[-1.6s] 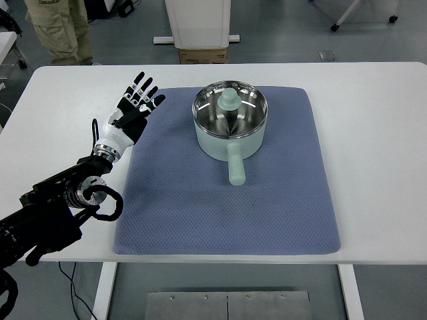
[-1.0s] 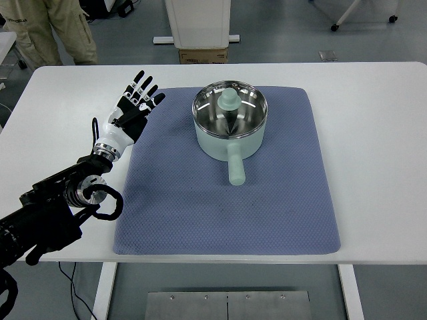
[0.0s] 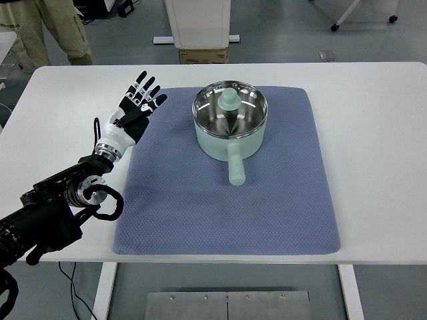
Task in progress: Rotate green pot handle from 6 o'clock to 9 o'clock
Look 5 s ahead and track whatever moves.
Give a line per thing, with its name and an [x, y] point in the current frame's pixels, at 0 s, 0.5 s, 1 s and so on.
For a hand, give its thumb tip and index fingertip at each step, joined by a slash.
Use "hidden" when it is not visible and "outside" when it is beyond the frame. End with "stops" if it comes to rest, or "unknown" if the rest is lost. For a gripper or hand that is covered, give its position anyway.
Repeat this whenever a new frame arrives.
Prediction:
black and white robot hand: [165, 97]/[145, 73] [167, 97]/[147, 73] [171, 98]/[150, 73] [178, 98]/[159, 63] [186, 93]/[171, 44] [202, 99]/[196, 33] [227, 115]/[234, 31] [240, 135]/[269, 49] [247, 159]/[296, 86] [253, 173]/[315, 110] [255, 190]/[324, 133]

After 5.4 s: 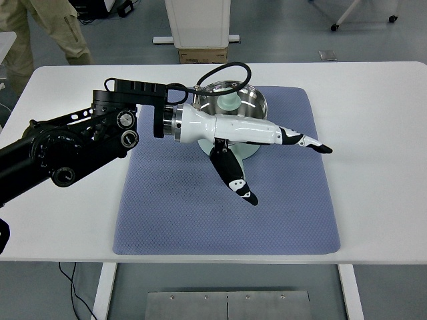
black and white robot hand: [256, 203]/[331, 151] [244, 208]/[318, 171] [242, 203]/[314, 167] [216, 193]/[283, 174] [207, 191]/[274, 176] [209, 191]/[276, 175] [207, 192]/[275, 178] [204, 190]/[273, 180] [197, 193]/[264, 190] [189, 194]/[255, 197] [180, 191]/[245, 200]

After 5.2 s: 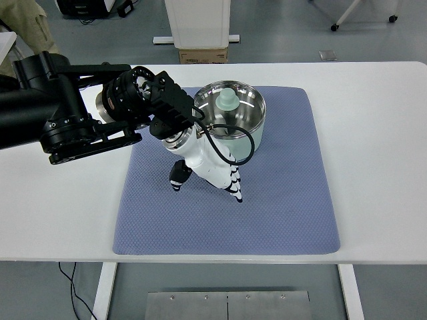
green pot with lid: [228, 124] [226, 124] [225, 123] [223, 123] [223, 122] [221, 120] [219, 117] [216, 117] [214, 116] [211, 115] [209, 114]
black and white robot hand: [177, 190]/[241, 201] [164, 185]/[226, 199] [153, 177]/[212, 195] [149, 171]/[205, 193] [150, 170]/[206, 191] [144, 158]/[200, 178] [139, 146]/[195, 166] [131, 150]/[185, 172] [125, 147]/[178, 170] [117, 143]/[171, 165] [110, 136]/[163, 158]

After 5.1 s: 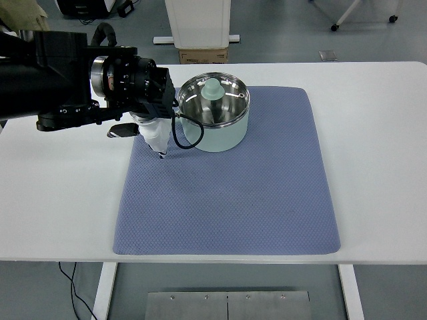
black and white robot hand: [109, 135]/[162, 157] [104, 133]/[156, 155] [102, 131]/[152, 153] [102, 131]/[152, 154] [119, 149]/[159, 171] [178, 204]/[234, 224] [238, 219]/[315, 215] [280, 168]/[352, 123] [280, 90]/[317, 28] [229, 46]/[229, 3] [183, 52]/[179, 0]

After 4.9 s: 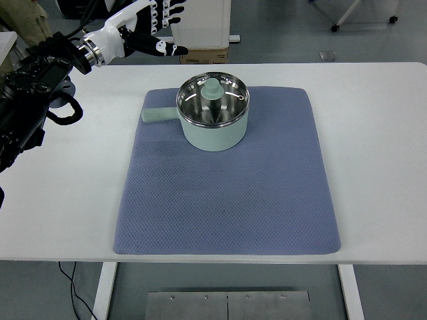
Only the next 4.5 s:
black and white robot hand: [187, 51]/[184, 0] [171, 55]/[161, 2] [162, 70]/[148, 16] [152, 78]/[135, 30] [143, 58]/[117, 22] [150, 62]/[124, 33] [147, 68]/[121, 42] [147, 71]/[120, 45] stops

